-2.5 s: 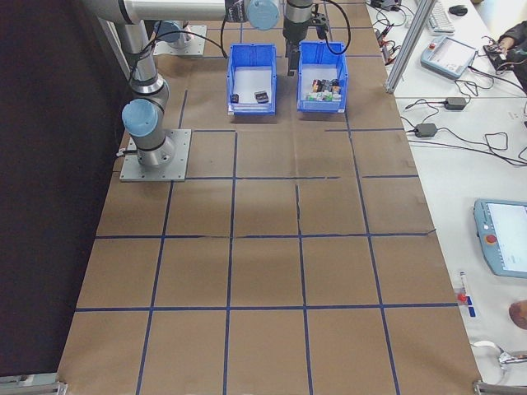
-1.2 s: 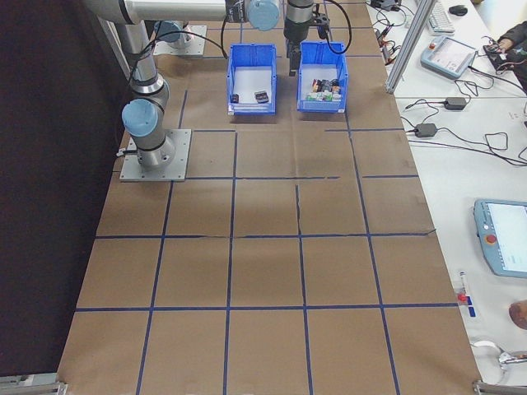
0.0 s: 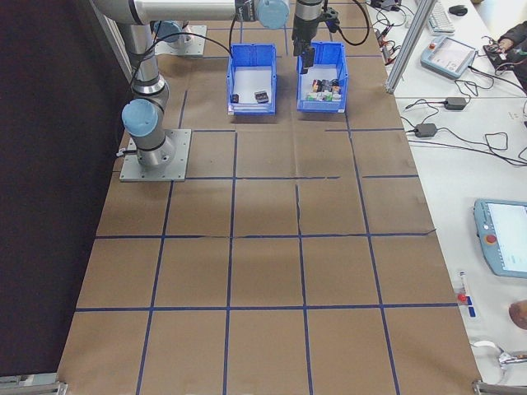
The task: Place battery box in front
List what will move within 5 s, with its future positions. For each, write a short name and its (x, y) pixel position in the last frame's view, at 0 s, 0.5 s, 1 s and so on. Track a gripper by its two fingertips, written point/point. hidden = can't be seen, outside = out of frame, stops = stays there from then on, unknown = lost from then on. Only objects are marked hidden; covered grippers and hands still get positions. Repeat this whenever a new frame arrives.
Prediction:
blue bin with black batteries: (252, 79) (252, 79) (252, 79) (252, 79) (252, 79) (252, 79) (252, 79) (253, 78) (257, 76) (263, 65) (270, 52)
blue bin with colored buttons: (322, 77) (322, 77) (322, 77) (322, 77) (322, 77) (322, 77) (322, 77) (322, 77) (323, 77) (333, 79) (345, 81)
right gripper: (305, 72)/(299, 65) (322, 60)/(307, 53) (337, 48)/(313, 43) (322, 42)/(298, 40) (318, 47)/(295, 46) (314, 52)/(291, 52) (312, 58)/(291, 58) (310, 61)/(293, 61) (307, 61)/(300, 61) (314, 62)/(309, 62) (323, 63)/(318, 63)
left gripper: outside outside outside (205, 46)/(226, 47) (210, 54)/(232, 54) (215, 61)/(237, 60) (221, 66)/(237, 64) (226, 67)/(237, 66) (232, 65)/(238, 65) outside outside

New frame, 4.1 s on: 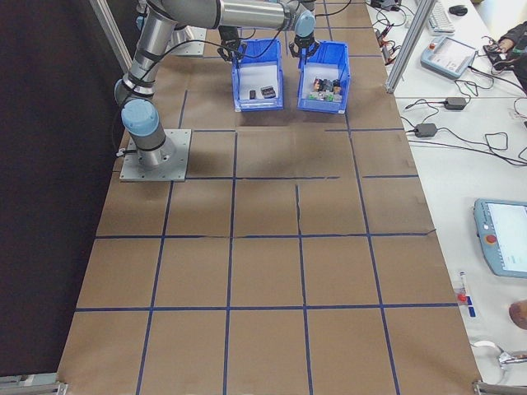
blue bin with black batteries: (258, 76) (265, 63) (272, 49) (283, 41) (305, 49) (328, 56) (333, 67) (333, 79) (331, 84) stops
blue bin with colored buttons: (324, 77) (336, 79) (348, 82) (352, 88) (332, 107) (312, 127) (300, 132) (289, 134) (280, 134) (271, 133) (266, 122)
right gripper: (306, 61)/(301, 61) (316, 62)/(311, 62) (325, 63)/(320, 63) (327, 69)/(322, 69) (307, 88)/(302, 88) (287, 106)/(282, 106) (274, 111)/(269, 111) (264, 113)/(259, 113) (254, 114)/(249, 114) (246, 114)/(241, 114) (241, 103)/(237, 103)
left gripper: (233, 64)/(238, 64) outside outside outside outside (309, 43)/(313, 43) (311, 48)/(316, 48) (314, 56)/(320, 56) (310, 51)/(320, 51) (300, 38)/(316, 38) (290, 16)/(302, 22)

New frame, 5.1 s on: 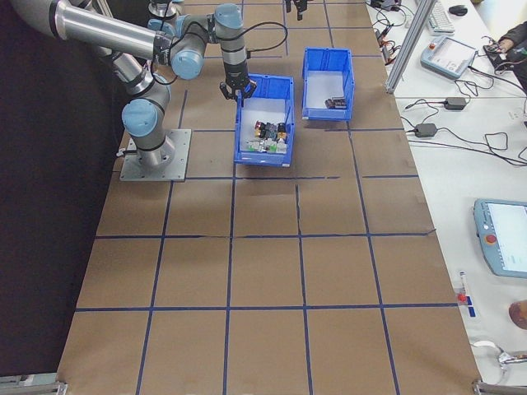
blue bin with colored buttons: (265, 120) (261, 109) (257, 98) (258, 93) stops
right gripper: (240, 101)/(236, 101) (238, 91)/(234, 91) (236, 80)/(231, 80) (237, 76)/(232, 76) (239, 71)/(233, 71) (246, 67)/(234, 67) (253, 63)/(235, 64) (261, 62)/(238, 61) (278, 72)/(257, 64) (278, 74)/(269, 66) (277, 77)/(278, 68)

